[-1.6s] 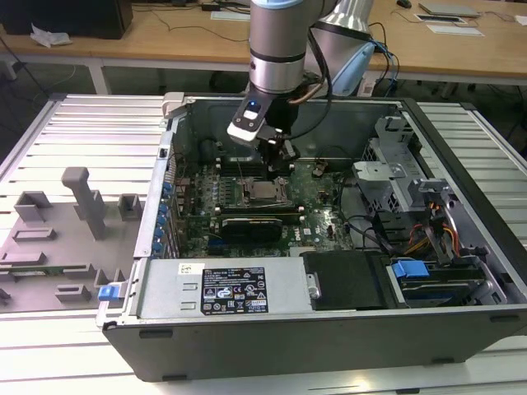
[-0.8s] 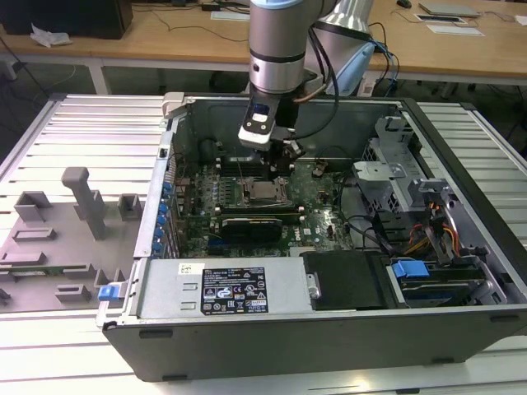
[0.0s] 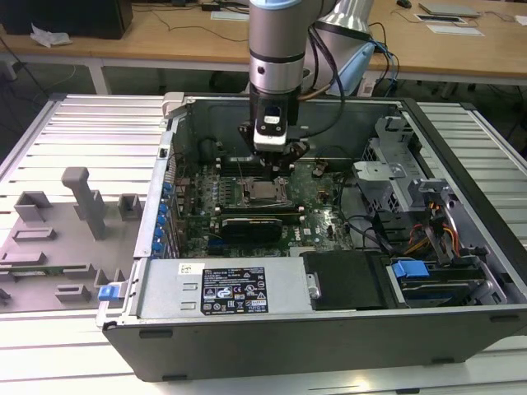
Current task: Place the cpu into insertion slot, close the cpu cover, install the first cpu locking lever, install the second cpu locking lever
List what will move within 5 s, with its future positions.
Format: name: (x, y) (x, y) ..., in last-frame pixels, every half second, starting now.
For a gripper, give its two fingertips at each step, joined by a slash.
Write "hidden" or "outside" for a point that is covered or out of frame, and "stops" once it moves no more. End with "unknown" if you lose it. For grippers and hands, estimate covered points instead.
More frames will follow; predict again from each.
gripper: (271, 178)/(271, 178) (271, 178)/(271, 178) (272, 177)/(271, 177) (272, 178)/(271, 178) (272, 178)/(271, 178) (271, 179)/(271, 179) (270, 180)/(270, 180) (268, 182)/(267, 182) (267, 182)/(266, 182) (266, 182)/(266, 182) (261, 184)/(261, 184)

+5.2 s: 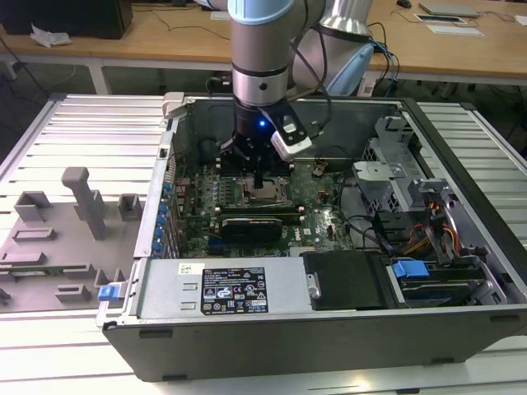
first metal CPU locking lever: (269, 192) (266, 194) (264, 195) (263, 197) stops
gripper: (258, 186)/(258, 186) (253, 188)/(252, 188) stops

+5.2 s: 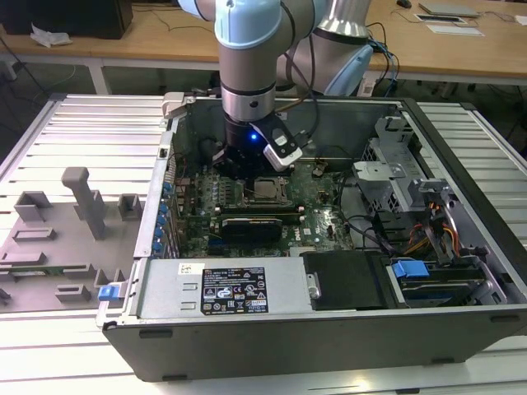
gripper: (250, 190)/(250, 190) (250, 189)/(250, 189) (251, 187)/(250, 187) (252, 187)/(251, 187) (258, 187)/(257, 187) (263, 187)/(263, 187) (264, 185)/(264, 185) (265, 181)/(264, 181) stops

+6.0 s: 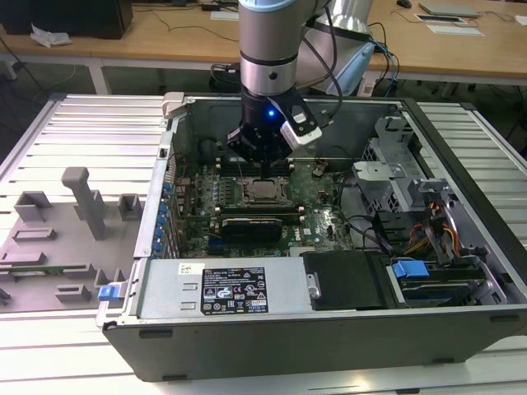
gripper: (265, 175)/(264, 175) (259, 175)/(258, 175) (252, 175)/(252, 175) (244, 175)/(244, 175) (238, 175)/(237, 175) (233, 173)/(233, 173) (232, 168)/(232, 168) (230, 165)/(230, 165) (229, 160)/(229, 160) stops

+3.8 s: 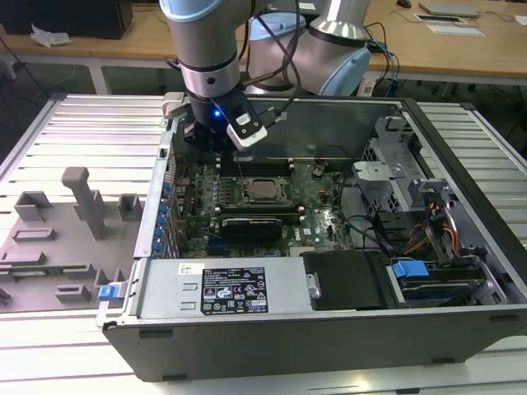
second metal CPU locking lever: (240, 169) (240, 169) (241, 168) (242, 168) (248, 169) (253, 169) (258, 170) stops
gripper: (229, 162)/(229, 162) (229, 159)/(229, 159) (229, 158)/(229, 158) (238, 158)/(238, 158) (249, 158)/(249, 158) (253, 158)/(253, 158) (260, 158)/(260, 158) (263, 160)/(263, 160) (265, 163)/(264, 163) stops

